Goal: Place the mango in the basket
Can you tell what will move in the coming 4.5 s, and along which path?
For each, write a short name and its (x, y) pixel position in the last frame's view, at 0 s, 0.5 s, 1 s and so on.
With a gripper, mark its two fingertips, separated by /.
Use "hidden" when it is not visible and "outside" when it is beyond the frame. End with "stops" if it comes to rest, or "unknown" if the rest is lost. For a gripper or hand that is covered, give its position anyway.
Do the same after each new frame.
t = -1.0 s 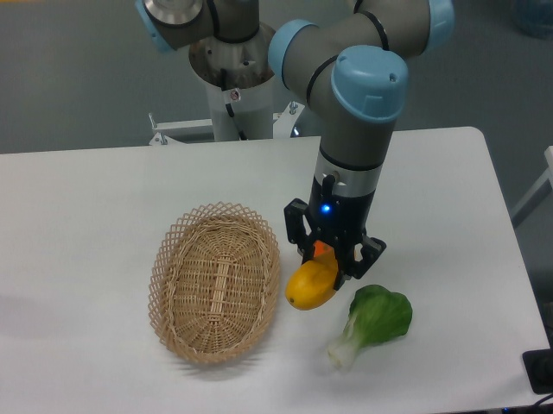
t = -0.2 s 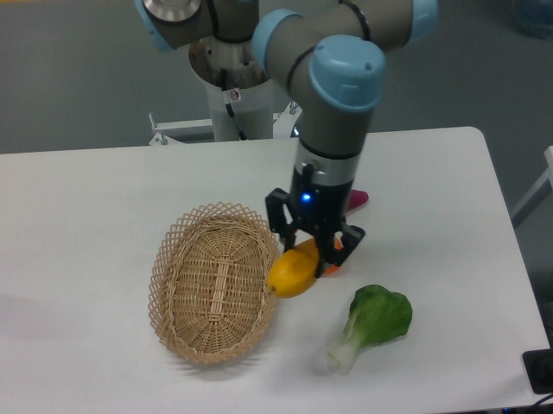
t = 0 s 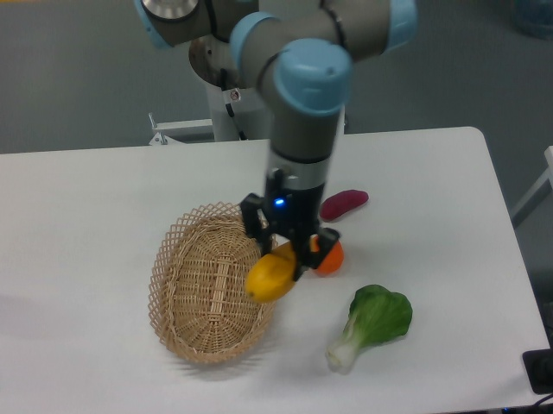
yellow mango: (274, 273) (217, 279) (206, 284) (205, 285) stops
gripper: (292, 273)/(270, 262) (234, 277)/(216, 267) (219, 290)/(204, 278) (214, 292)/(200, 280) (215, 292)/(199, 279) (223, 299)/(188, 272) (267, 310)/(224, 284) (348, 270)/(301, 241) (399, 238)/(351, 207) unknown

